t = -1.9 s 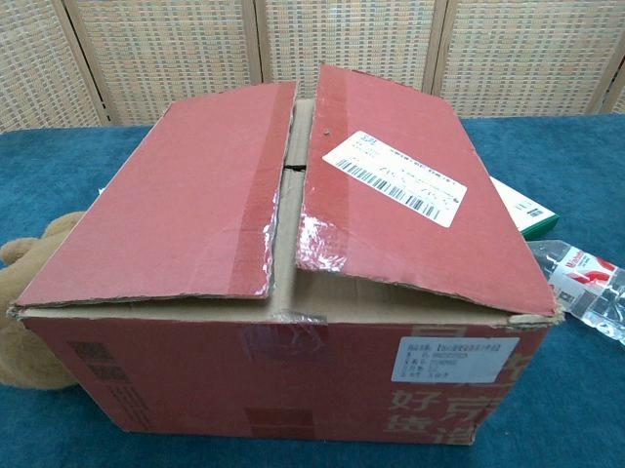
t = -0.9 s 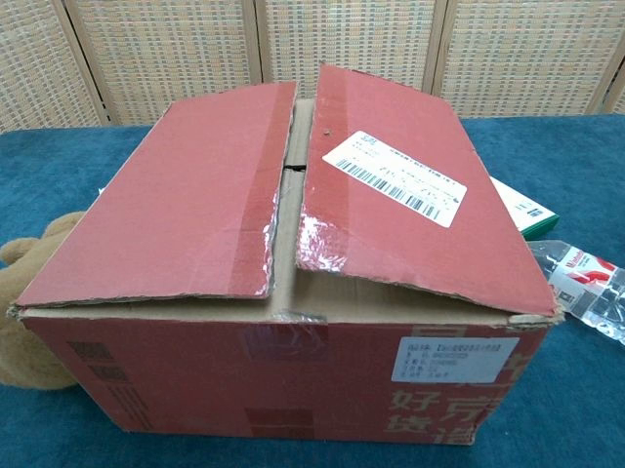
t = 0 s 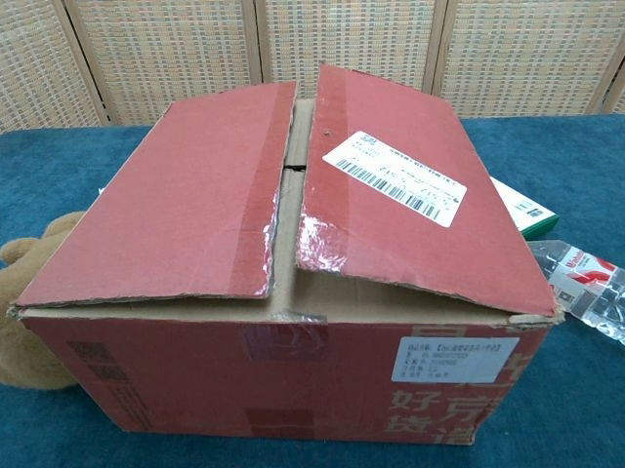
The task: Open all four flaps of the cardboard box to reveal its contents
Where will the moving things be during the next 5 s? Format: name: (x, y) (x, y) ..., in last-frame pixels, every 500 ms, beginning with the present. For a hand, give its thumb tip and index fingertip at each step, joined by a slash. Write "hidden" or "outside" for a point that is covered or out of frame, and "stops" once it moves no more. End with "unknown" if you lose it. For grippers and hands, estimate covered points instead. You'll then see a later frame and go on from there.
red cardboard box: (293, 261) (293, 261) (293, 261) (293, 261) (293, 261) (294, 261) (296, 258) (311, 246) (328, 238) (326, 249) (305, 263)
right robot hand: outside outside (379, 0)/(293, 25) (359, 27)/(283, 64) (349, 49)/(283, 94) (359, 51)/(296, 99) (396, 10)/(324, 54) (479, 0)/(406, 9) (547, 0)/(473, 0) outside outside

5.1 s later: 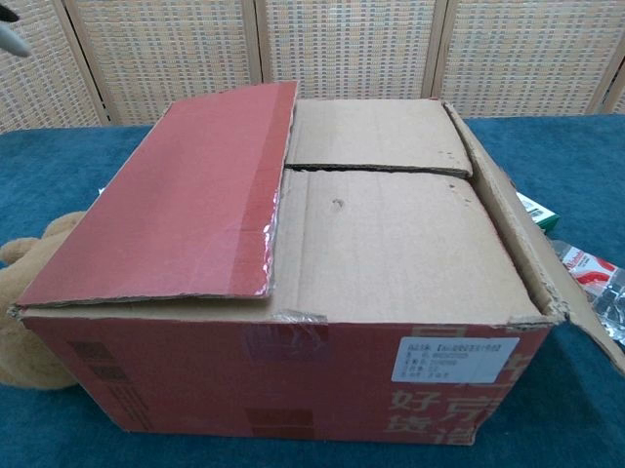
red cardboard box: (300, 266) (300, 266) (300, 266) (300, 266) (300, 266) (300, 266) (299, 265) (286, 253) (272, 243) (269, 242) (286, 260)
left robot hand: (0, 102)/(26, 52) (93, 79)/(178, 42) (206, 66)/(295, 91) (275, 76)/(347, 139) (257, 84)/(306, 157) (234, 50)/(278, 133) (194, 11)/(246, 75) (132, 0)/(194, 29) outside outside (0, 54)/(15, 0)

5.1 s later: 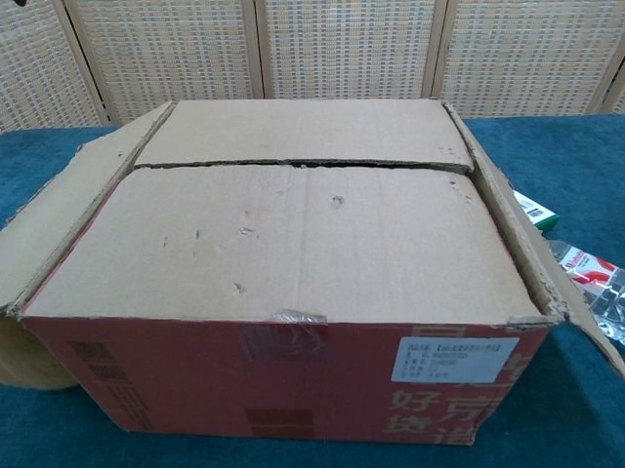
red cardboard box: (290, 264) (291, 265) (291, 265) (291, 265) (291, 265) (291, 265) (293, 237) (293, 234) (292, 252) (291, 264) (291, 264)
left robot hand: (0, 54)/(15, 0) (97, 70)/(161, 0) (155, 128)/(220, 16) (190, 165)/(248, 58) (210, 174)/(261, 69) (213, 157)/(258, 51) (200, 49)/(244, 0) (216, 8)/(256, 0) (223, 3)/(263, 0) outside (166, 12)/(216, 58)

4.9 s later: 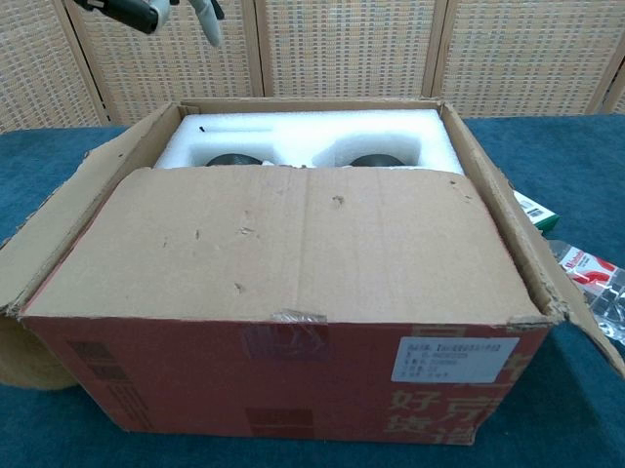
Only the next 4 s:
red cardboard box: (291, 264) (291, 264) (291, 264) (291, 264) (291, 260) (291, 251) (291, 226) (296, 214) (302, 277)
left robot hand: (164, 0)/(216, 44) (175, 59)/(219, 116) (180, 101)/(219, 157) (180, 119)/(216, 172) (172, 105)/(215, 150) (156, 60)/(217, 97) (132, 15)/(204, 48) (76, 1)/(161, 51) (70, 80)/(132, 184)

